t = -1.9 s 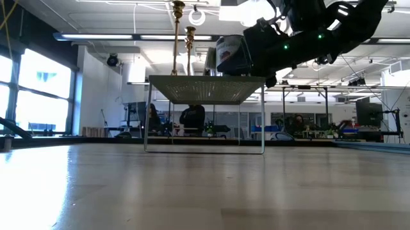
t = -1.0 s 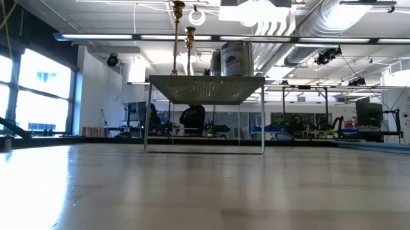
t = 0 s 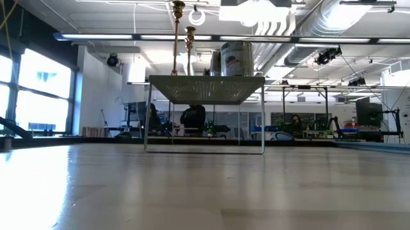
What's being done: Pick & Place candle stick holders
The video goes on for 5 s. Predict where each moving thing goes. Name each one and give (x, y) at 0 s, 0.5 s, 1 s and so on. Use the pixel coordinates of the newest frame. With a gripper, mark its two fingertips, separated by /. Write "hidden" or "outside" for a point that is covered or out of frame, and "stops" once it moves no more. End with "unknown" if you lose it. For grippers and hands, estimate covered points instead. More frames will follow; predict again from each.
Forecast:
robot's left gripper: outside outside outside outside (88, 0)/outside (86, 25)/(86, 24) (85, 45)/(85, 45) (81, 52)/(80, 52) (106, 60)/(106, 59) (111, 69)/(111, 69) (112, 72)/(112, 72)
robot's right gripper: outside outside outside outside outside outside (336, 17)/(335, 17) (330, 33)/(330, 33) (327, 41)/(327, 42) (327, 47)/(327, 47) (328, 48)/(327, 48)

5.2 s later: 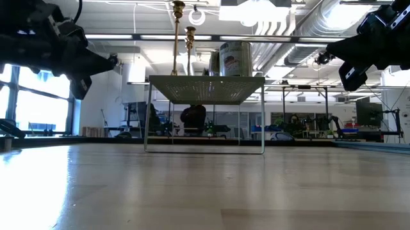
robot's left gripper: (115, 68)/(115, 67) (99, 19)/(99, 19) (63, 9)/(62, 9) (84, 55)/(84, 54) (85, 53)/(85, 52) outside outside outside (102, 57)/(102, 57) stops

